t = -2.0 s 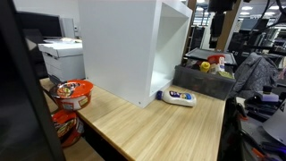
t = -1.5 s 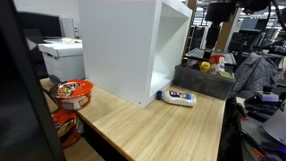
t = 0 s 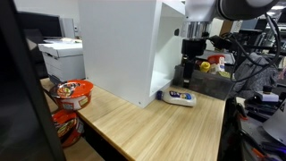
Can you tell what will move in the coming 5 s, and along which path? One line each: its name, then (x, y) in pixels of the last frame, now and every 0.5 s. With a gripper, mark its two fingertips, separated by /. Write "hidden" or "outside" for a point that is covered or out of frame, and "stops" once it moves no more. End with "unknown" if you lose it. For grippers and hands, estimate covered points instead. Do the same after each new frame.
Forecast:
white mayonnaise bottle with blue cap: (177, 98) (177, 98) (177, 98) (177, 98) (177, 98) (177, 98) (178, 98) (180, 98) (182, 96) (184, 94) (184, 86)
gripper: (188, 79)/(186, 87) (187, 84)/(184, 93) (183, 85)/(179, 95) (178, 86)/(174, 96) (175, 88)/(171, 97) (172, 89)/(168, 99) (173, 93)/(170, 104) (173, 95)/(170, 106) (175, 95)/(172, 105) (180, 90)/(175, 98) (185, 82)/(179, 88)

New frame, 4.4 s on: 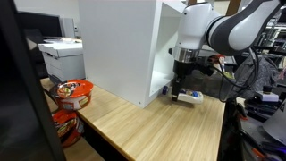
white mayonnaise bottle with blue cap: (184, 95) (184, 88) (184, 80) (185, 80) (191, 86) (200, 85) (205, 71) (212, 60) (212, 46) (205, 16) (195, 2)
gripper: (179, 91)/(175, 100) (184, 83)/(179, 89) (181, 76)/(175, 80) (179, 77)/(172, 80) (184, 83)/(181, 89) (190, 83)/(192, 91) (193, 70)/(199, 76) (196, 62)/(210, 66) (195, 52)/(211, 51) (186, 20)/(200, 5) outside

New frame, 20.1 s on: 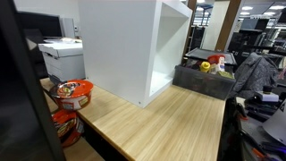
white mayonnaise bottle with blue cap: hidden hidden hidden hidden hidden hidden hidden (196, 4) (198, 13) (194, 24) (190, 34)
gripper: outside outside outside outside outside outside outside outside (204, 12)/(193, 11) (199, 25)/(188, 24) (194, 34)/(184, 34)

